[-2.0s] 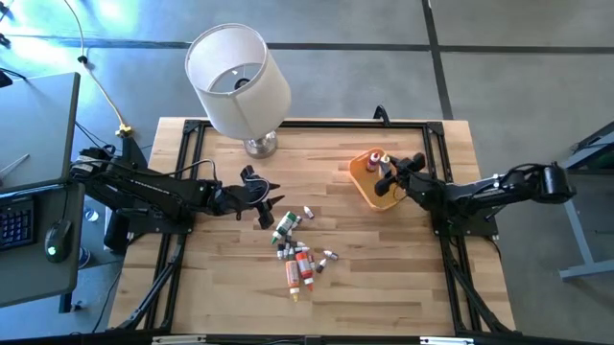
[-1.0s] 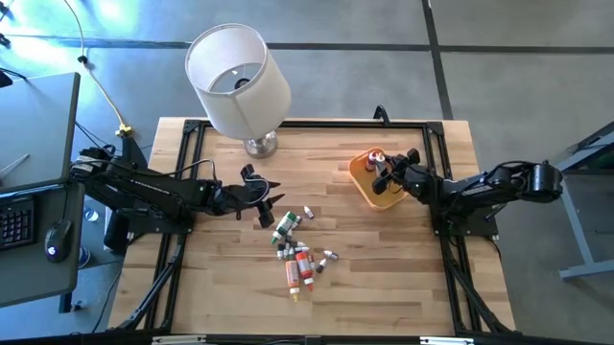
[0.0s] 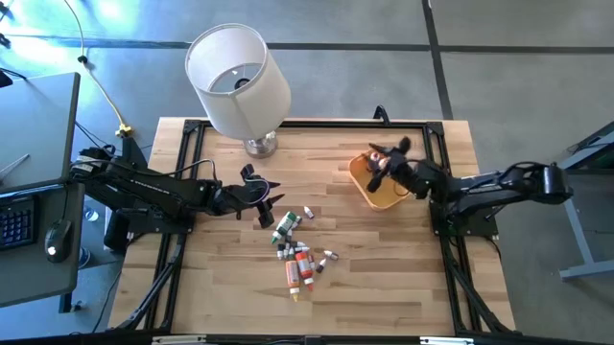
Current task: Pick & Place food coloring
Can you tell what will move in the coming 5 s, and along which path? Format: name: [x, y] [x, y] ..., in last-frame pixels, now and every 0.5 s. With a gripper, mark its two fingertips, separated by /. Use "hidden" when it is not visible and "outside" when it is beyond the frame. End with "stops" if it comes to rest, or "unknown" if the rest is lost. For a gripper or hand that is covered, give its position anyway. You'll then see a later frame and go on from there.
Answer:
green food coloring bottle: [284, 226] [284, 226] hidden hidden hidden hidden hidden hidden hidden [342, 173] [341, 177]
robot's left gripper: [281, 185]/[285, 195] [272, 179]/[276, 189] [249, 188]/[253, 197] [245, 189]/[248, 198] [245, 189]/[249, 198] [245, 187]/[249, 196] [251, 183]/[256, 192] [264, 179]/[268, 188] [278, 170]/[281, 182] [286, 170]/[289, 182] [292, 183]/[294, 195]
robot's right gripper: [359, 155]/[365, 146] [304, 223]/[302, 211] [278, 241]/[272, 231] [284, 238]/[278, 229] [286, 238]/[280, 229] [281, 227]/[276, 220] [296, 166]/[295, 156] [315, 172]/[315, 161] [330, 167]/[330, 154] [353, 168]/[352, 155] [336, 190]/[336, 178]

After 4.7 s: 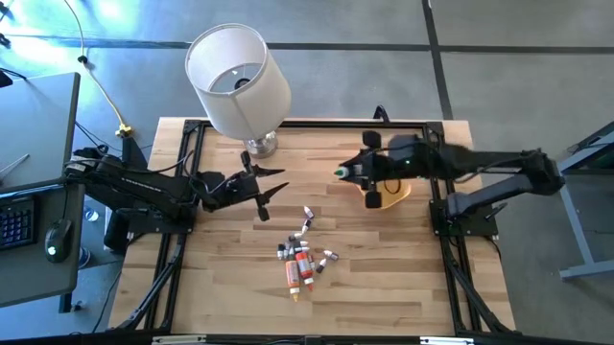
green food coloring bottle: [342, 173] [341, 179] [346, 177] [355, 169] hidden hidden hidden hidden [368, 172] stops
robot's left gripper: [286, 171]/[289, 182] [295, 178]/[297, 190] [297, 175]/[301, 187] [297, 177]/[300, 188] [297, 176]/[300, 188] [297, 176]/[300, 187] [297, 176]/[300, 187] [287, 168]/[291, 179] [281, 219]/[278, 230] [274, 269]/[266, 278] [291, 267]/[279, 275]
robot's right gripper: [339, 180]/[339, 169] [340, 191]/[340, 180] [341, 162]/[345, 156] [355, 159]/[361, 154] [357, 159]/[362, 155] [354, 159]/[360, 153] [344, 154]/[351, 146] [319, 223]/[320, 212] [307, 272]/[302, 262] [328, 263]/[327, 254] [353, 257]/[353, 250]

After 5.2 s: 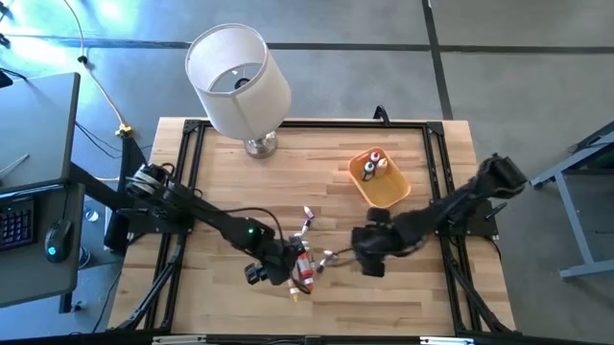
orange bottle with yellow cap: [293, 279] [293, 279] [293, 279] [293, 279] hidden hidden hidden hidden [348, 176] [356, 168] [366, 165]
robot's left gripper: [295, 268]/[281, 277] [304, 282]/[289, 290] [300, 285]/[286, 293] [296, 280]/[285, 286] [297, 270]/[287, 277] [295, 265]/[287, 271] [300, 250]/[295, 257] [341, 222]/[334, 231] [358, 172]/[355, 182] [362, 168]/[363, 176] [370, 162]/[373, 169]
robot's right gripper: [363, 248]/[364, 241] [373, 244]/[374, 236] [373, 241]/[374, 234] [373, 242]/[373, 234] [372, 243]/[372, 235] [372, 243]/[371, 235] [372, 244]/[371, 236] [370, 237]/[370, 229] [370, 238]/[370, 229] [370, 231]/[371, 222] [370, 217]/[373, 209]

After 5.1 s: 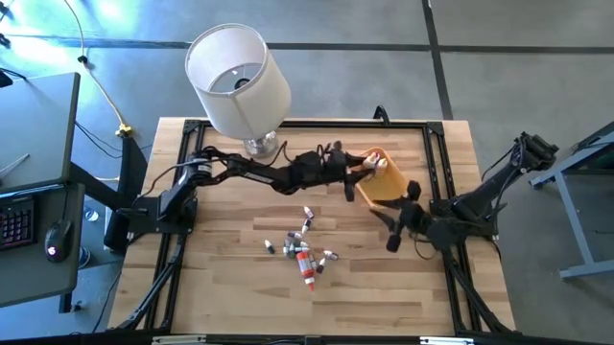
orange bottle with yellow cap: [367, 165] [369, 168] [369, 171] [369, 169] [369, 168] [371, 173] [371, 173] [372, 175] [372, 185] [365, 196] [358, 207]
robot's left gripper: [373, 162]/[375, 170] [376, 172]/[378, 181] [375, 170]/[377, 179] [375, 169]/[377, 178] [375, 168]/[377, 176] [375, 170]/[378, 179] [375, 169]/[377, 178] [376, 172]/[378, 181] [379, 189]/[379, 198] [367, 192]/[366, 201] [366, 203]/[364, 213]
robot's right gripper: [370, 209]/[373, 201] [359, 198]/[362, 191] [359, 194]/[363, 187] [364, 192]/[368, 186] [361, 190]/[364, 184] [358, 196]/[361, 189] [362, 194]/[366, 187] [367, 196]/[371, 189] [376, 196]/[380, 189] [386, 202]/[390, 194] [374, 203]/[377, 195]

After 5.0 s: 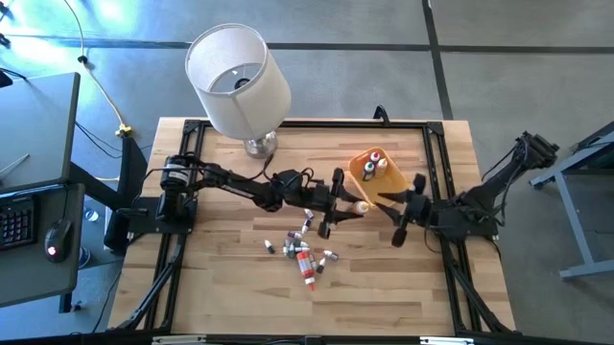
orange bottle with yellow cap: [358, 207] [360, 204] [360, 204] [360, 201] [360, 193] [361, 189] stops
robot's left gripper: [366, 203]/[364, 213] [367, 201]/[365, 211] [367, 200]/[365, 210] [367, 195]/[366, 205] [367, 187]/[367, 197] [368, 186]/[368, 196] [367, 184]/[368, 194] stops
robot's right gripper: [374, 203]/[377, 195] [365, 208]/[367, 200] [363, 211]/[364, 203] [363, 208]/[366, 192] [366, 207]/[370, 192] [364, 200]/[369, 184] [359, 198]/[363, 182] [362, 191]/[369, 176] [364, 196]/[370, 179] [360, 193]/[365, 176] [357, 186]/[359, 174]

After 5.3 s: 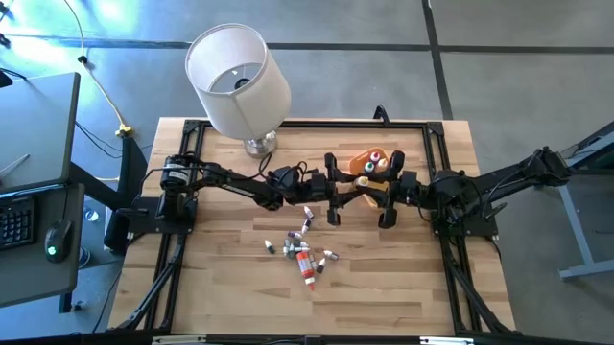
orange bottle with yellow cap: [360, 184] [362, 186] [373, 183] [375, 180] [367, 179] [362, 177] hidden hidden hidden hidden hidden
robot's left gripper: [366, 180]/[367, 190] [367, 182]/[368, 192] [361, 186]/[364, 203] [335, 171]/[340, 190] [322, 160]/[328, 179] [320, 160]/[326, 180] [320, 160]/[326, 180] [311, 152]/[318, 170] [285, 173]/[290, 193] [280, 183]/[284, 204] [280, 183]/[284, 204]
robot's right gripper: [357, 184]/[358, 176] [357, 185]/[359, 178] [368, 176]/[373, 170] [375, 171]/[380, 167] [366, 174]/[370, 170] [353, 173]/[360, 169] [348, 167]/[355, 162] [338, 172]/[344, 166] [364, 194]/[364, 194] [365, 189]/[365, 189] [362, 178]/[362, 178]

